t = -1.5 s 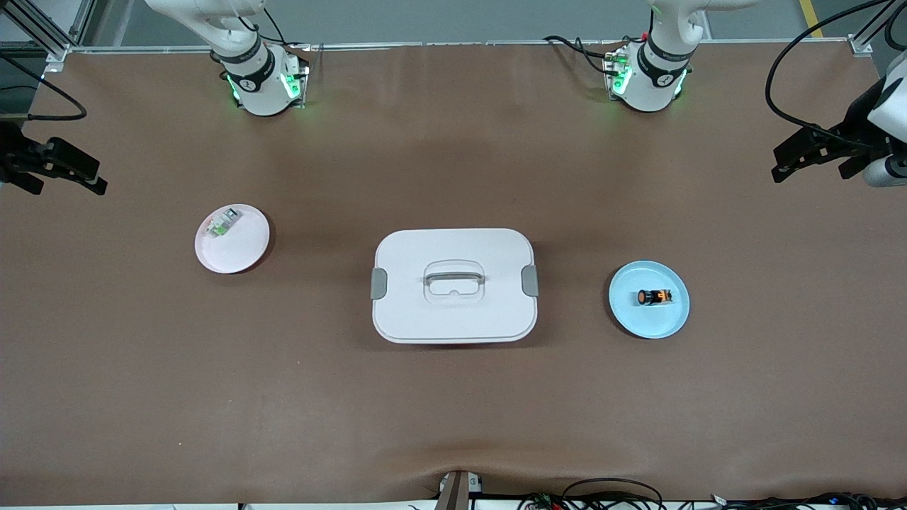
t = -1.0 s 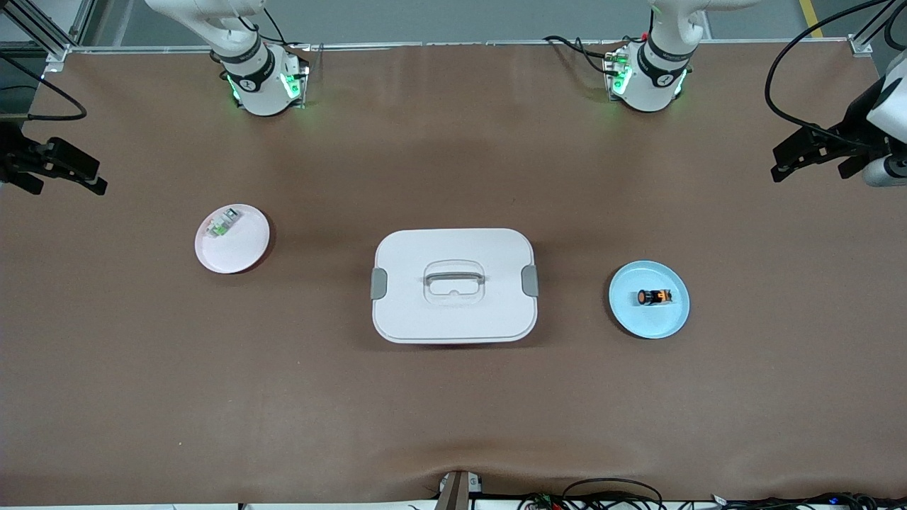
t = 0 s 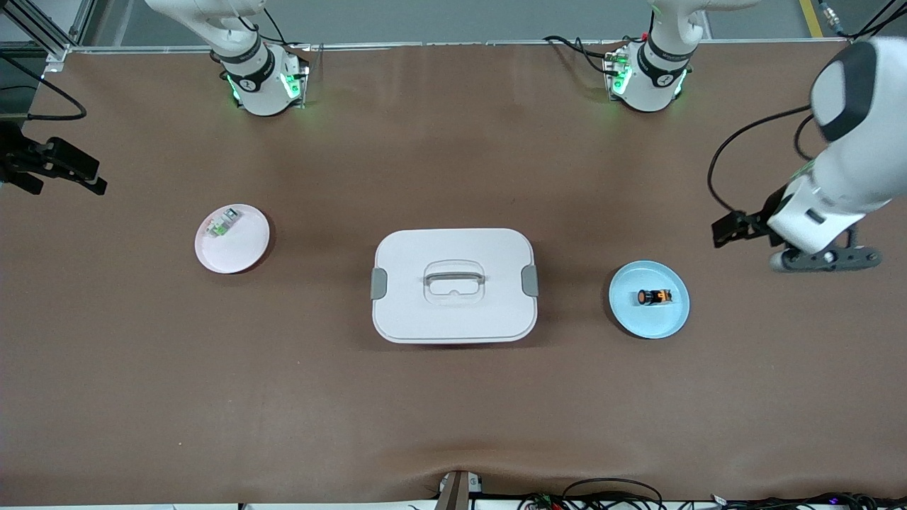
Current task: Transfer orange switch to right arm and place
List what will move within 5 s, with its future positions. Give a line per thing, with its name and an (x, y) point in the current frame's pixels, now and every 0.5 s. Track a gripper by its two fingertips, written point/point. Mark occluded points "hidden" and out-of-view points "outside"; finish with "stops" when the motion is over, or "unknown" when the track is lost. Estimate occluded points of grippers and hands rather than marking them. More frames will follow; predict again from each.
orange and black switch: (653, 297) (653, 297) (653, 297) (653, 298) (655, 299) (654, 300) (634, 296) (556, 277) (494, 257) (446, 237) (422, 221)
robot's left gripper: (718, 243)/(770, 242) (673, 280)/(716, 279) (645, 295)/(682, 294) (644, 297)/(677, 296) (645, 299)/(673, 299) (648, 306)/(678, 304) (624, 305)/(655, 296) (545, 287)/(571, 269) (476, 268)/(494, 242) (435, 251)/(444, 220) (416, 233)/(424, 201)
robot's right gripper: (43, 189)/(102, 189) (43, 189)/(102, 189) (43, 189)/(102, 189) (43, 189)/(102, 189) (43, 189)/(102, 189) (43, 189)/(102, 189) (42, 188)/(101, 189) (42, 186)/(102, 186) (100, 195)/(147, 189) (202, 223)/(230, 213) (305, 217)/(330, 204)

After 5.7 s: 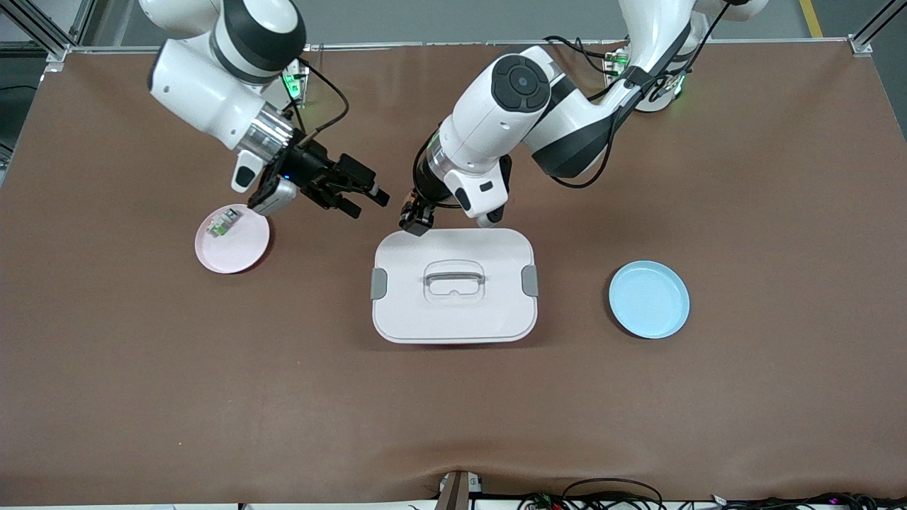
orange and black switch: (412, 213) (412, 213) (412, 213) (412, 213) (410, 216) (408, 220) (382, 226) (338, 231) (285, 228) (225, 217) (221, 224)
robot's left gripper: (408, 227)/(416, 195) (407, 227)/(415, 195) (407, 227)/(415, 196) (406, 227)/(415, 195) (404, 226)/(413, 194) (406, 234)/(418, 194) (467, 249)/(482, 205) (597, 271)/(628, 233) (688, 274)/(732, 244) (759, 267)/(812, 244) (796, 220)/(858, 205)
robot's right gripper: (360, 214)/(387, 203) (386, 220)/(410, 208) (392, 217)/(417, 206) (402, 219)/(425, 208) (417, 218)/(428, 213) (418, 219)/(429, 215) (416, 225)/(427, 220) (357, 235)/(371, 226) (268, 232)/(282, 217) (214, 225)/(224, 208) (213, 235)/(222, 219)

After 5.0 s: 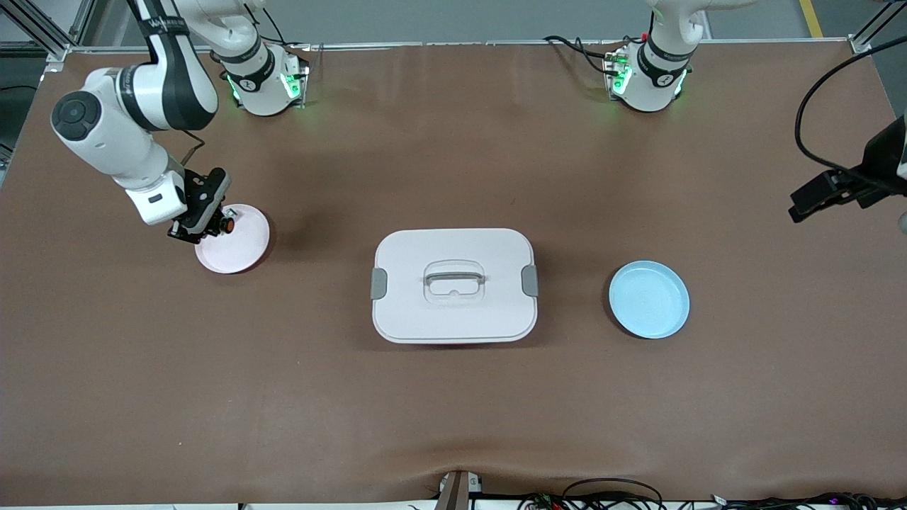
orange and black switch: (221, 224) (222, 229) (229, 234) (235, 238) stops
robot's left gripper: (796, 218)/(859, 204) (791, 185)/(853, 174) (781, 177)/(842, 167) (769, 175)/(830, 169) (757, 175)/(819, 170) (751, 175)/(811, 173) (754, 175)/(815, 174) stops
robot's right gripper: (213, 235)/(221, 220) (214, 240)/(222, 227) (228, 247)/(235, 234) (234, 250)/(241, 238) (233, 252)/(242, 236) (224, 256)/(241, 227) (219, 249)/(236, 218) (209, 238)/(229, 205) (168, 217)/(195, 185) (132, 198)/(173, 178) (118, 192)/(164, 185)

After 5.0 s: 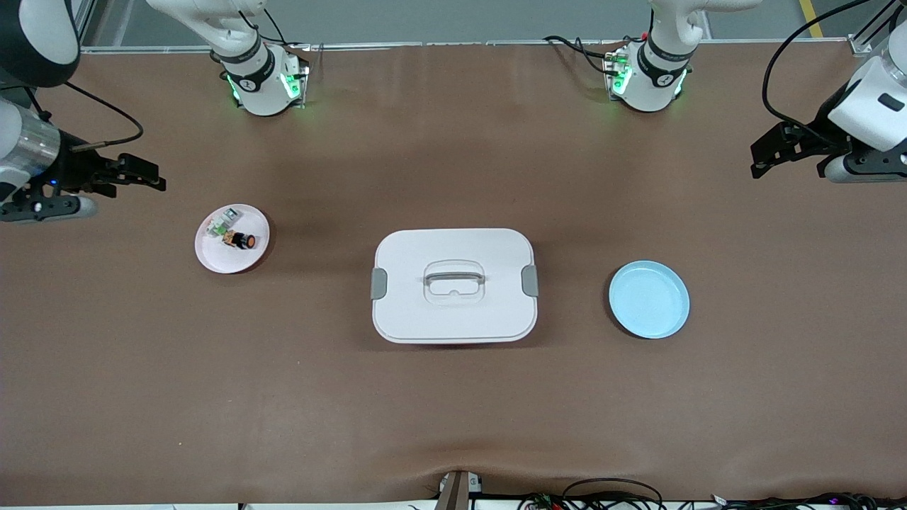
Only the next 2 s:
robot's right gripper: (117, 192)/(162, 186) (62, 182)/(114, 183) (31, 176)/(89, 179) (20, 169)/(80, 171) (21, 178)/(82, 179)

